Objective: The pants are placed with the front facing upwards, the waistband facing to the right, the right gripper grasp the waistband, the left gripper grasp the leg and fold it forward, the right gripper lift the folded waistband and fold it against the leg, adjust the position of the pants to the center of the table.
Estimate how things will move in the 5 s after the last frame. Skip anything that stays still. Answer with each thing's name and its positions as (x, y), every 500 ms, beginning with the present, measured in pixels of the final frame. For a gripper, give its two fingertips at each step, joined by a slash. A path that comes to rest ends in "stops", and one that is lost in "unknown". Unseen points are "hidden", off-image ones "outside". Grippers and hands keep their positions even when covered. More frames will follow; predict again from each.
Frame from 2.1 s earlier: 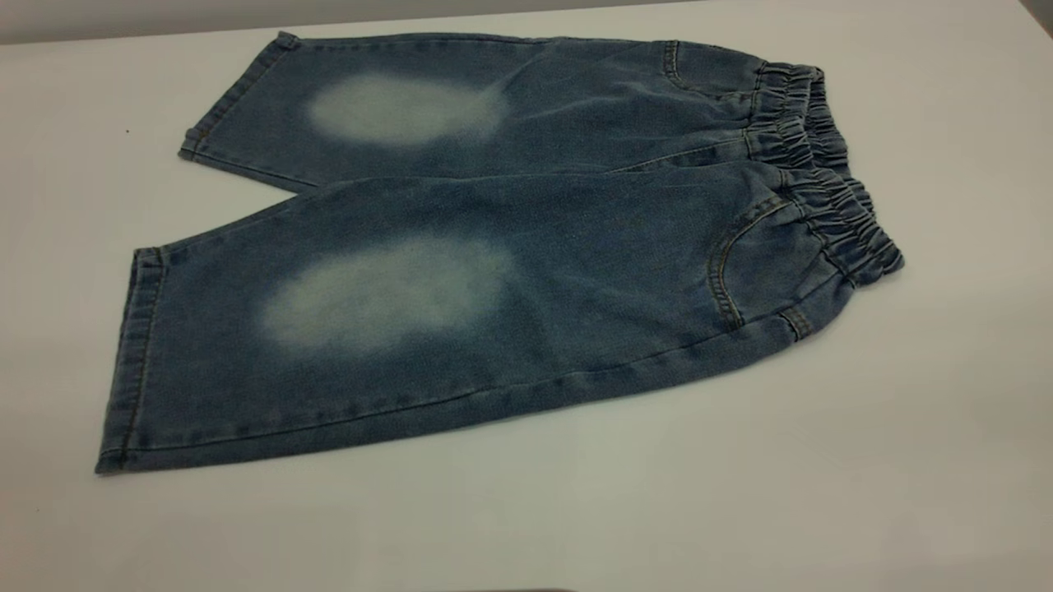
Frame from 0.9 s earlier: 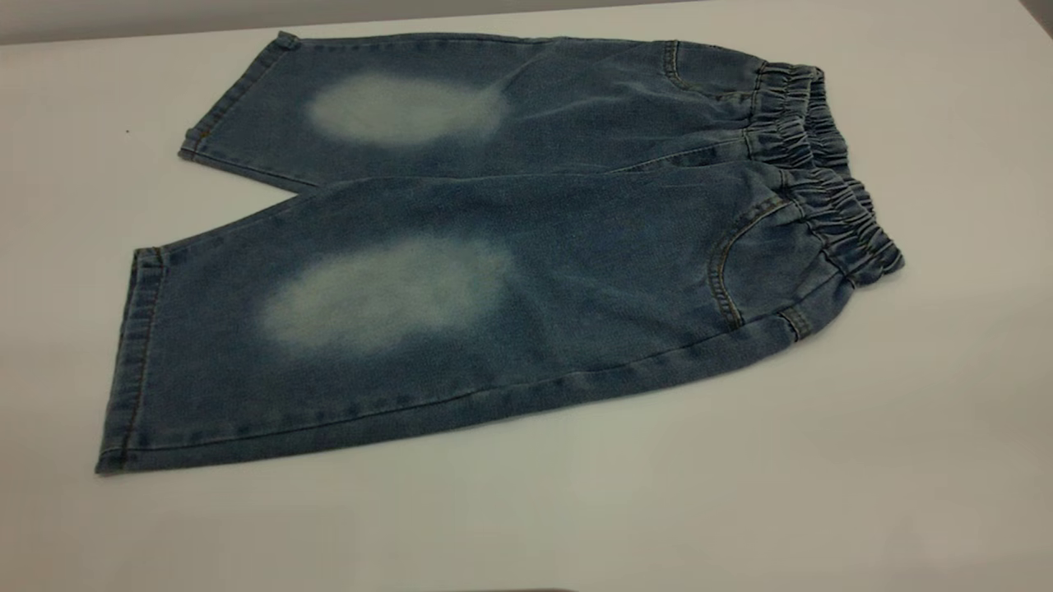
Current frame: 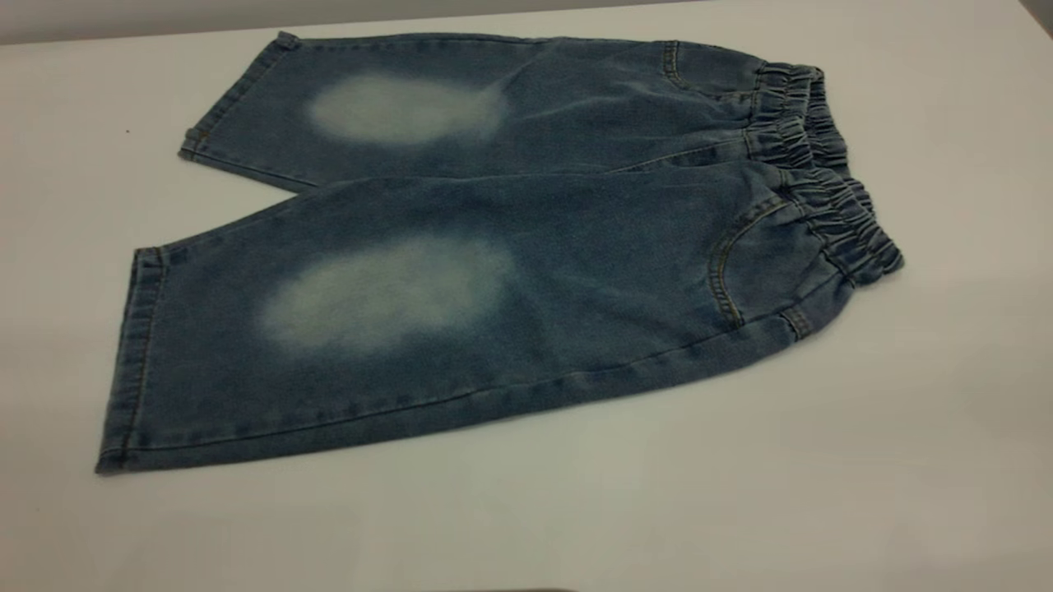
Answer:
robot's left gripper: outside outside outside outside outside outside outside outside outside outside outside/(70, 316)
robot's right gripper: outside outside outside (882, 144)/(959, 184) (818, 219)/(882, 255) (840, 238)/(895, 281) (802, 202)/(842, 242) (815, 169)/(845, 199) (815, 167)/(835, 188) (836, 198)/(838, 200) (836, 201)/(838, 203)

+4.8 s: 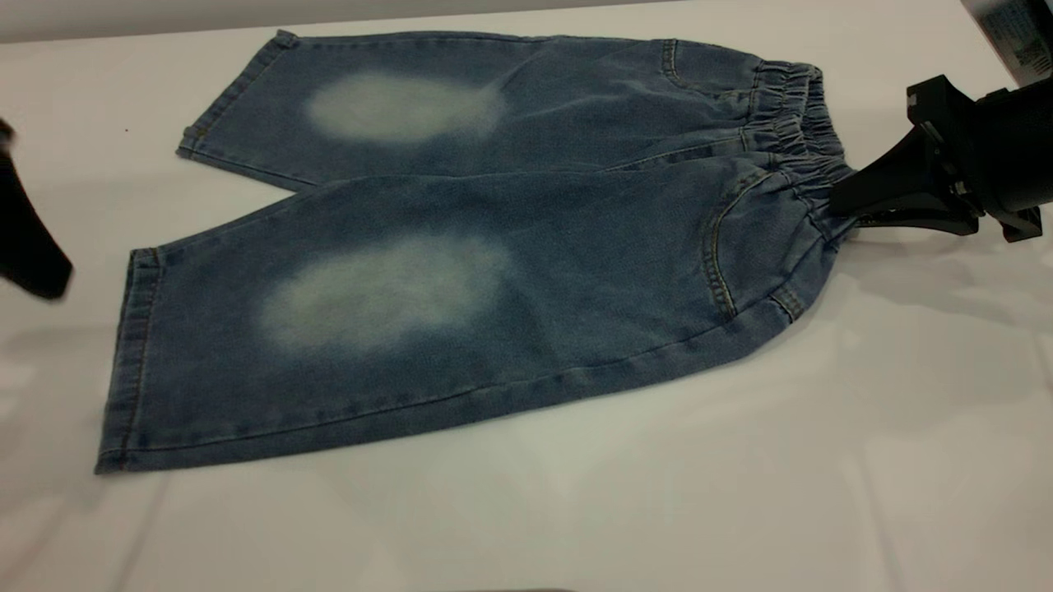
blue denim pants: (477, 224) (477, 224) (477, 224) (481, 224) (494, 211) (503, 183) (517, 145) (563, 131) (585, 123) (592, 117) (592, 115)
robot's left gripper: outside/(42, 245) (19, 398)/(96, 381) (102, 419)/(172, 411) (135, 422)/(152, 421) (106, 299)/(113, 298) outside (108, 36)/(115, 35) outside outside outside outside
robot's right gripper: (836, 200)/(838, 203) (836, 201)/(838, 203) (835, 201)/(837, 203) (835, 202)/(837, 204) (859, 161)/(860, 163) (907, 87)/(909, 90) (926, 43)/(928, 46) (904, 36)/(906, 38) (886, 26)/(889, 30) (889, 22)/(919, 46) outside/(912, 28)

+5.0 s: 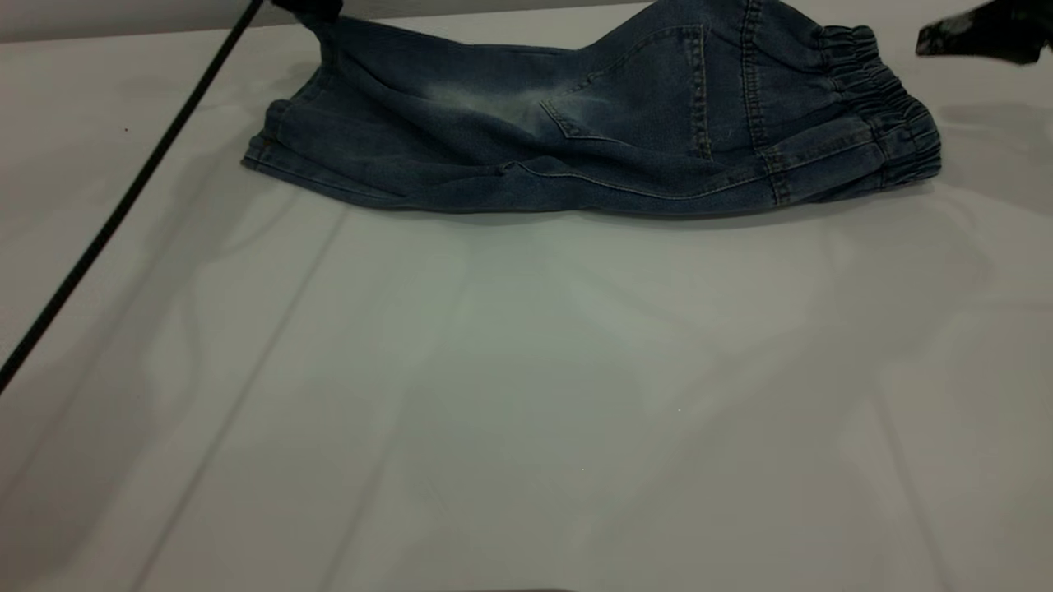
blue denim pants: (592, 115) (592, 115) (589, 114) (587, 114) (574, 106) (569, 106) (579, 108) (581, 113) (555, 113) (527, 112) (515, 114)
robot's left gripper: outside outside outside outside (508, 22)/(558, 39) (590, 88)/(638, 110) (594, 61)/(642, 82) (403, 29)/(453, 46) (405, 83)/(452, 100) (384, 33)/(432, 53) outside
robot's right gripper: outside/(911, 33) (867, 47)/(903, 110) (855, 128)/(893, 184) (857, 107)/(883, 147) (866, 92)/(869, 96) outside outside outside outside outside outside

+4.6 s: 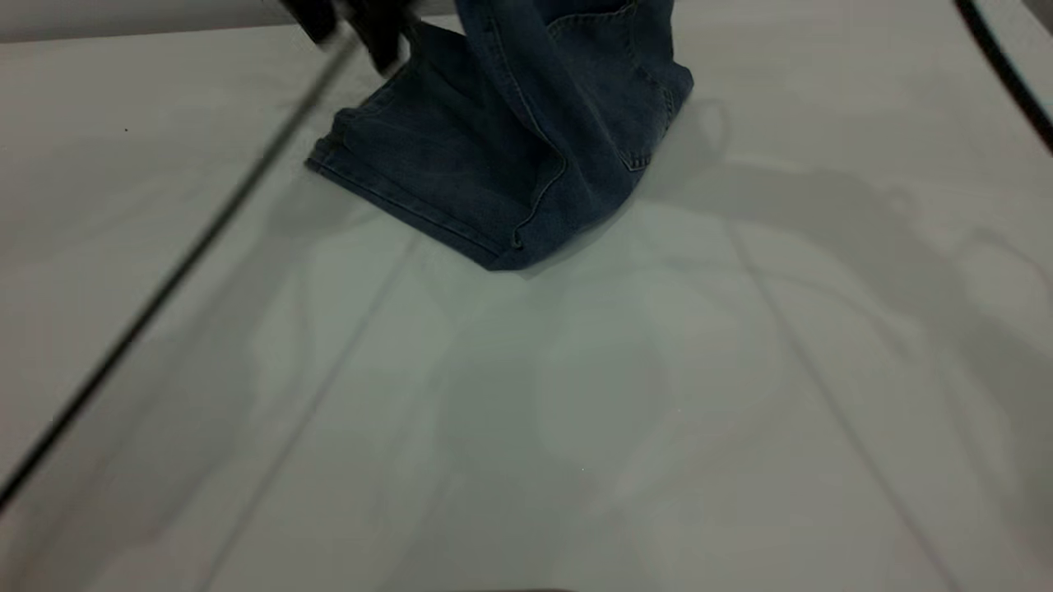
blue denim pants: (523, 112) (514, 115) (504, 117) (494, 120) (494, 120) (494, 120) (491, 120) (490, 120) (460, 121) (444, 121) (444, 120)
robot's left gripper: (360, 3)/(409, 26) outside outside outside outside (637, 11)/(693, 31) (626, 98)/(678, 119) (640, 77)/(694, 96) (515, 21)/(559, 60) outside outside
robot's right gripper: outside (448, 14)/(461, 21) outside outside outside/(740, 35) outside/(808, 38) outside/(834, 36) stops

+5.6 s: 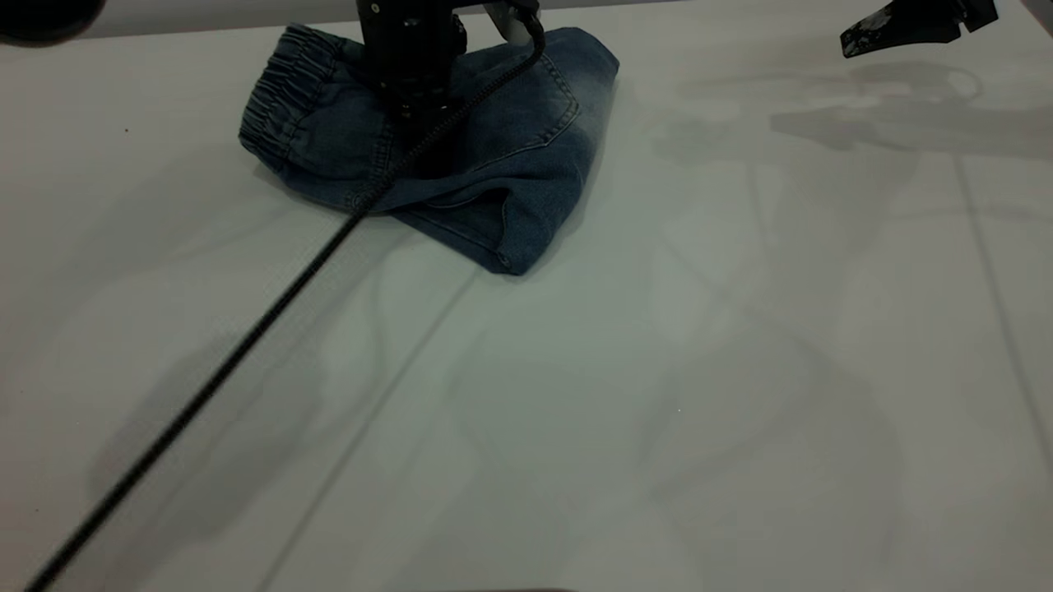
blue denim pants: (443, 133) (492, 138) (541, 143) (561, 145) stops
robot's left gripper: (446, 113)/(462, 153) (519, 112)/(563, 133) (558, 83)/(604, 104) outside outside outside outside outside outside outside outside
robot's right gripper: outside/(831, 37) outside/(831, 36) outside/(829, 35) outside outside outside outside outside outside outside outside

